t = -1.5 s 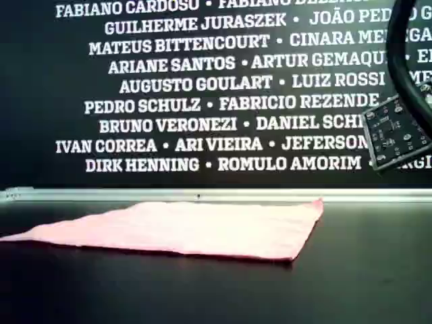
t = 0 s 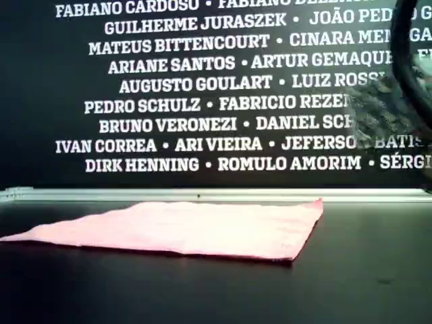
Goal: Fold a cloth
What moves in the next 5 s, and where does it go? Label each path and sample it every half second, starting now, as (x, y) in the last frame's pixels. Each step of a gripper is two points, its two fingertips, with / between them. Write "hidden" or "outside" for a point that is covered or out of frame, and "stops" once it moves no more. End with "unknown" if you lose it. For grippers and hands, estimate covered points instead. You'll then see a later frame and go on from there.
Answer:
left gripper: outside outside outside outside (0, 253)/(7, 227) (7, 248)/(23, 224) (12, 244)/(33, 221) (16, 242)/(35, 219) (23, 240)/(38, 216) (27, 240)/(32, 235) (36, 240)/(41, 236)
right gripper: outside outside outside (271, 273)/(258, 245) (267, 263)/(253, 235) (262, 258)/(249, 230) (257, 255)/(245, 228) (256, 254)/(244, 227) (256, 254)/(244, 227) (264, 254)/(261, 247) (265, 254)/(262, 247)

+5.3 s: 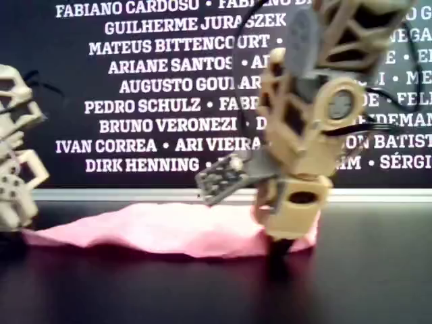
pink cloth: (188, 229) (188, 234) (187, 236) (187, 236) (195, 212) (202, 202) (203, 205) (205, 203) (209, 205) (212, 208) (217, 202)
left gripper: (21, 246)/(26, 241) (1, 255)/(7, 250) (0, 256)/(2, 251) (5, 244)/(8, 238) (54, 195)/(59, 190) (100, 182)/(104, 177) (110, 190)/(114, 186) (112, 189)/(116, 185) (111, 193)/(117, 184) (109, 200)/(118, 183) (113, 162)/(124, 143)
right gripper: (275, 256)/(272, 249) (304, 265)/(301, 257) (308, 265)/(304, 257) (314, 260)/(310, 253) (296, 192)/(293, 186) (286, 166)/(283, 161) (284, 180)/(281, 176) (291, 183)/(288, 179) (297, 184)/(291, 176) (294, 184)/(285, 169) (292, 176)/(283, 161)

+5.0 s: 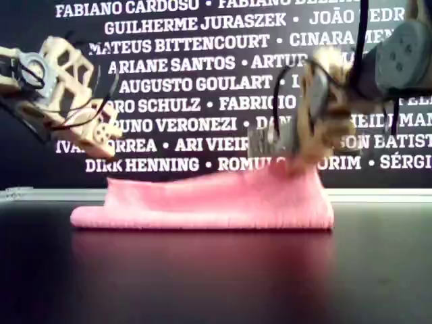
pink cloth: (217, 202) (234, 200) (222, 210) (215, 215) stops
left gripper: (113, 162)/(124, 143) (113, 161)/(124, 142) (110, 163)/(121, 144) (108, 164)/(119, 146) outside outside outside outside (0, 206)/(15, 177) (35, 222)/(55, 191) (72, 231)/(92, 200)
right gripper: (292, 176)/(283, 161) (306, 145)/(298, 132) (307, 170)/(299, 157) (320, 131)/(312, 117) (339, 50)/(331, 34) outside (431, 186)/(427, 165) (431, 178)/(422, 156) (427, 186)/(414, 163) (370, 210)/(358, 184) (326, 228)/(314, 200)

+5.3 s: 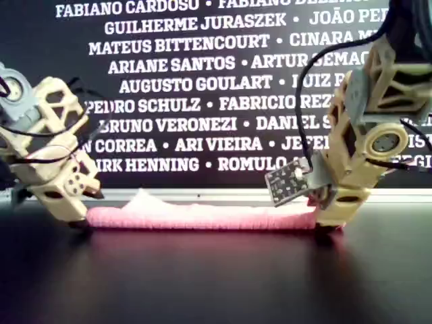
pink cloth: (215, 215) (215, 215) (215, 215) (215, 215) (214, 215) (206, 212) (194, 207) (179, 234) (175, 239) (171, 240) (174, 244)
left gripper: (87, 227)/(103, 198) (104, 225)/(117, 194) (107, 225)/(120, 198) (107, 225)/(113, 214) (106, 225)/(110, 219) (77, 222)/(81, 217) (48, 213)/(53, 208) (13, 255)/(19, 248) (5, 258)/(11, 251) (0, 226)/(13, 189) outside
right gripper: (322, 232)/(309, 204) (320, 230)/(309, 202) (319, 229)/(309, 206) (318, 229)/(313, 219) (318, 229)/(314, 222) (307, 207)/(304, 202) (309, 194)/(305, 188) (314, 235)/(310, 227) (311, 250)/(307, 242) (315, 213)/(304, 191) (335, 167)/(323, 150)

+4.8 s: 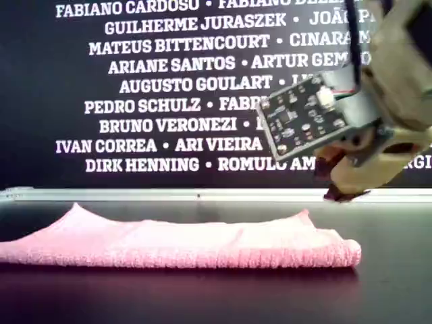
pink cloth: (174, 244) (174, 244) (174, 244) (174, 244) (174, 244) (174, 244) (174, 244) (171, 242) (169, 224) (146, 222) (112, 222)
right gripper: (328, 198)/(318, 176) (346, 120)/(330, 113) (351, 142)/(337, 132) (345, 202)/(330, 178) (340, 261)/(322, 224) (333, 269)/(315, 232) (332, 269)/(326, 252) (324, 244)/(319, 236) (271, 170)/(266, 164) (185, 150)/(180, 145) (85, 162)/(79, 157)

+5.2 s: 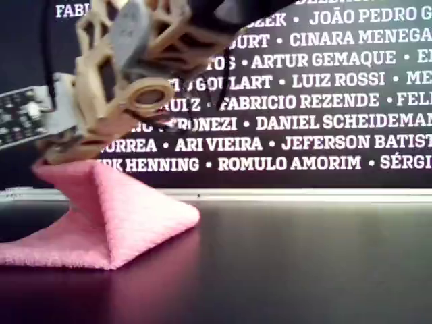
pink cloth: (99, 220) (86, 236) (85, 235) (84, 233) stops
right gripper: (47, 166)/(41, 161) (13, 247)/(3, 239) (15, 229)/(2, 220) (48, 169)/(31, 148) (154, 97)/(138, 68) (265, 67)/(254, 44) outside (431, 162)/(414, 142) outside outside outside

